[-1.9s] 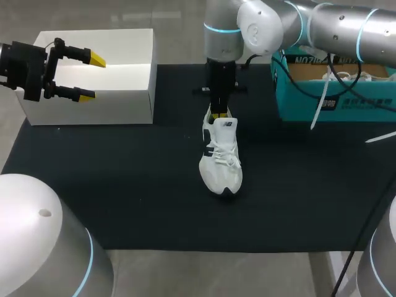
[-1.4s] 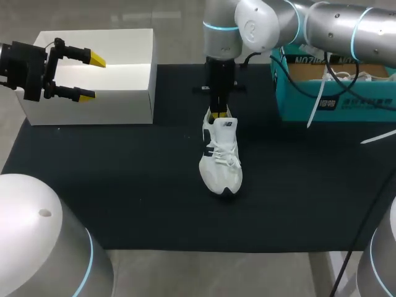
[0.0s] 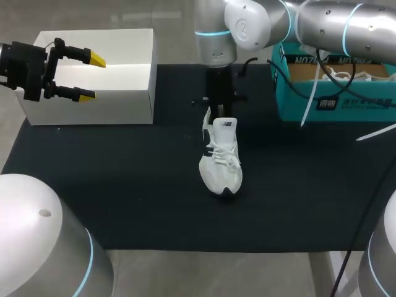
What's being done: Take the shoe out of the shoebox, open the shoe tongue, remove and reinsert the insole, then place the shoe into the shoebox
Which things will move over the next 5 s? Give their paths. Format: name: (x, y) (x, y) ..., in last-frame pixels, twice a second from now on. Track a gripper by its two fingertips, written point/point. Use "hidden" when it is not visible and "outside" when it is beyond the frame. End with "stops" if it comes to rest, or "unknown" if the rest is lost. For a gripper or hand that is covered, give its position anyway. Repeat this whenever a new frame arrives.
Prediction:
right gripper: (217, 137)/(227, 137) (208, 139)/(238, 136) (207, 137)/(240, 135) (207, 132)/(241, 130) (210, 132)/(235, 131) (218, 133)/(223, 132) (221, 140)/(225, 139) (215, 130)/(218, 130) (200, 121)/(203, 119) (187, 119)/(190, 117) (193, 122)/(195, 118)

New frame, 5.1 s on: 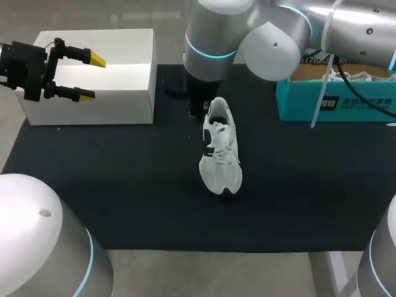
white sneaker: (221, 148) (221, 148) (221, 148) (221, 148) (221, 148) (221, 148) (220, 147) (228, 126) (231, 100) (235, 79) (247, 73)
right gripper: (199, 121)/(200, 118) (218, 107)/(218, 104) (224, 99)/(224, 93) (223, 108)/(223, 98) (223, 116)/(222, 104) (221, 119)/(220, 111) (218, 118)/(218, 114) (222, 96)/(222, 92) (223, 68)/(223, 64) (223, 45)/(223, 41) (236, 40)/(236, 36)

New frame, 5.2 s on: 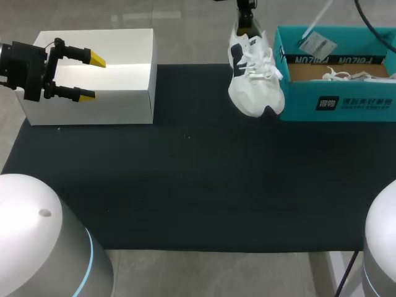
white sneaker: (256, 69) (311, 59) (342, 46) (341, 45) (358, 43) (381, 39) (394, 35) (380, 34) (366, 33) (357, 21) (350, 9)
right gripper: (245, 36)/(245, 32) (299, 24)/(299, 20) (331, 17)/(331, 13) (330, 15)/(330, 12) (345, 14)/(345, 10) (369, 12)/(369, 9) (383, 11)/(385, 7) (386, 9)/(389, 7) (389, 8)/(392, 6) (392, 6)/(394, 5) (392, 2)/(395, 2)

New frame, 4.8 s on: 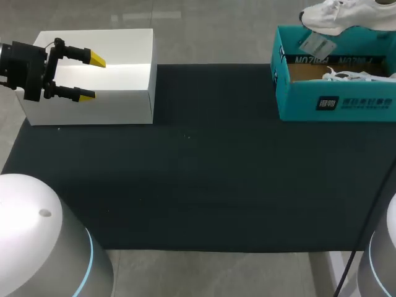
white sneaker: (352, 13) (350, 10) (350, 11) (349, 21) (348, 32) (348, 42) (347, 51) (345, 59) (343, 64) stops
right gripper: (393, 4)/(395, 4) (392, 4)/(395, 4) (392, 6)/(395, 6) (390, 15)/(394, 15) (389, 25)/(393, 25) (388, 35)/(391, 35) (386, 43)/(389, 43) (384, 52)/(387, 52) (381, 59)/(388, 60) (378, 60)/(392, 63) (373, 46)/(394, 49)

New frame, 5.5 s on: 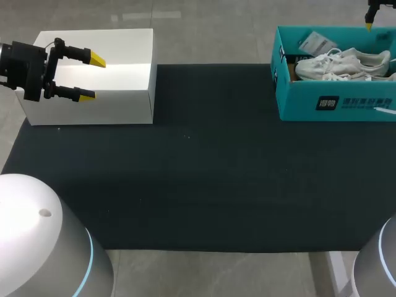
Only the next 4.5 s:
left gripper: (106, 65)/(95, 97) (106, 65)/(95, 97) (106, 65)/(95, 97) (105, 62)/(94, 96) (105, 59)/(94, 95) (105, 56)/(93, 94) (100, 52)/(99, 87) (95, 49)/(105, 81) (96, 47)/(111, 73) (103, 49)/(118, 67)
right gripper: (369, 32)/(395, 36) (356, 36)/(387, 40) (359, 54)/(393, 58) (364, 63)/(394, 66) (368, 71)/(395, 75) (373, 80)/(395, 83) stops

